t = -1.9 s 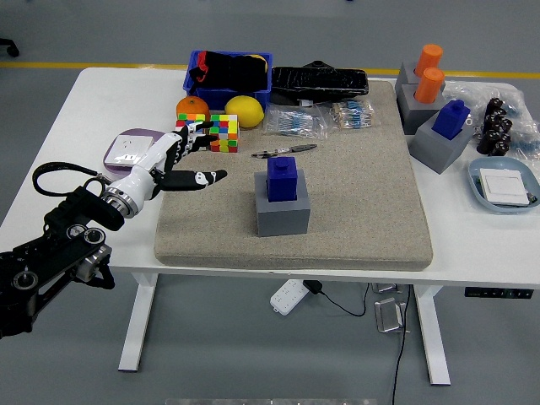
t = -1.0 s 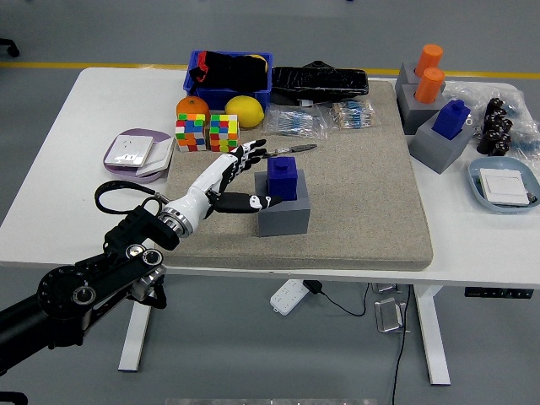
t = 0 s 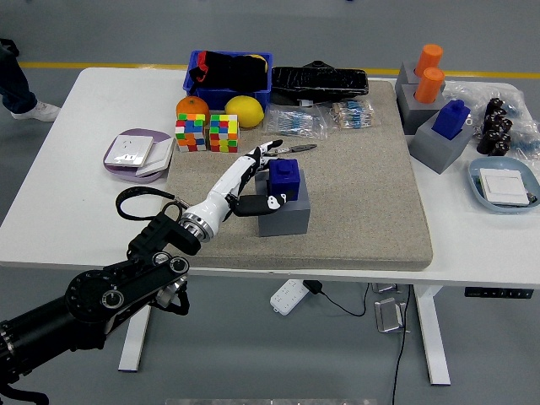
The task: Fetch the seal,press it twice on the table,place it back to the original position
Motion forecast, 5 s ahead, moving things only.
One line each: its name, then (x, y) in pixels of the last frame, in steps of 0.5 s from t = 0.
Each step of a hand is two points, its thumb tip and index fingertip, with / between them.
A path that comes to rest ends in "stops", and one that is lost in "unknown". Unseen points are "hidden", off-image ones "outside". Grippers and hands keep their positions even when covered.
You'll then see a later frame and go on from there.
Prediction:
blue square seal: (284, 180) (283, 180) (282, 178) (279, 175) (267, 159) (213, 135) (178, 149) (169, 160) (190, 160) (198, 177) (198, 185)
black and white robot hand: (294, 195)/(282, 142) (294, 193)/(283, 142) (290, 187)/(281, 143) (286, 179)/(277, 140) (273, 164)/(265, 125) (220, 138)/(207, 102) (186, 150)/(172, 117) (177, 162)/(164, 132) (198, 162)/(184, 130) (206, 178)/(193, 148) (205, 187)/(192, 158)

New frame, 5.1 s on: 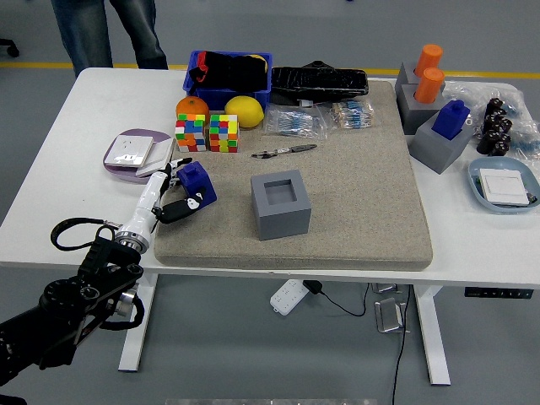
blue square seal: (197, 186) (209, 189) (210, 187) (222, 166) (252, 152) (277, 171) (280, 177) stops
black and white robot hand: (204, 189)/(192, 159) (216, 195)/(206, 162) (218, 194)/(208, 161) (229, 175)/(221, 138) (259, 163)/(254, 121) (282, 182)/(282, 139) (286, 188)/(287, 148) (285, 190)/(286, 150) (282, 189)/(283, 150) (282, 190)/(283, 150) (286, 191)/(288, 150)

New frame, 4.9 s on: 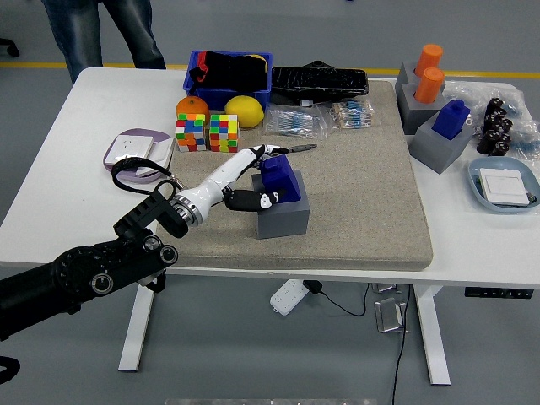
black and white robot hand: (286, 192)/(289, 151) (284, 186)/(288, 148) (279, 184)/(285, 144) (283, 185)/(290, 145) (281, 186)/(289, 148) (282, 192)/(292, 154) (285, 195)/(295, 157) (283, 194)/(292, 146) (289, 195)/(290, 134) (272, 145)/(254, 98) (219, 111)/(193, 80)

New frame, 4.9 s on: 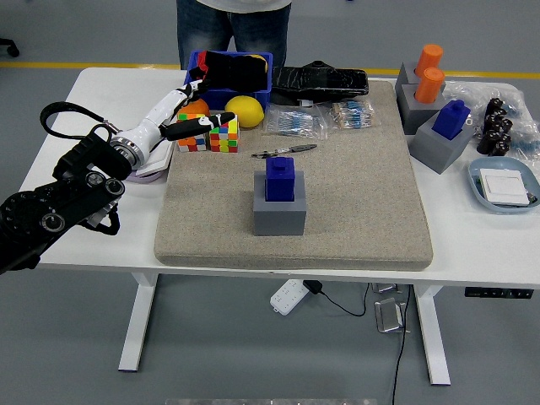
black and white robot hand: (234, 115)/(208, 83) (162, 94)/(132, 70) (131, 96)/(99, 77) (129, 98)/(97, 77) (128, 97)/(96, 76) (127, 96)/(96, 75) (126, 94)/(95, 74) (128, 98)/(97, 77) (128, 97)/(98, 76) stops

